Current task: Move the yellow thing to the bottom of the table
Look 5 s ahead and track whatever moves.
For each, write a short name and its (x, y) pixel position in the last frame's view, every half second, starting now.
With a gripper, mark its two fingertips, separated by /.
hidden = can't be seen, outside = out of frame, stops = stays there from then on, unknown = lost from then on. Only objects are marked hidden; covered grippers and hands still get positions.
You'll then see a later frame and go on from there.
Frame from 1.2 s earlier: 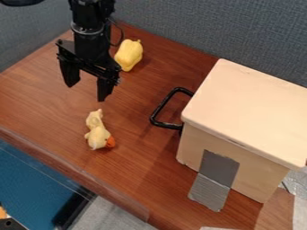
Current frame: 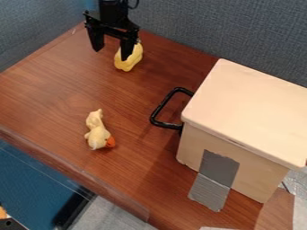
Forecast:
yellow toy bell pepper: (129, 55) (129, 55) (128, 53) (126, 53) (125, 53) (125, 53) (125, 53) (120, 53) (111, 53) (77, 69) (27, 96)
black robot gripper: (97, 51)/(124, 60) (109, 51)/(134, 61) (112, 52)/(132, 60) (112, 55)/(121, 59) (95, 49)/(113, 55) (96, 49)/(122, 56) (107, 57)/(134, 64) (104, 63)/(129, 70) (96, 63)/(120, 70) (60, 80)/(85, 88) (7, 107)/(32, 118)

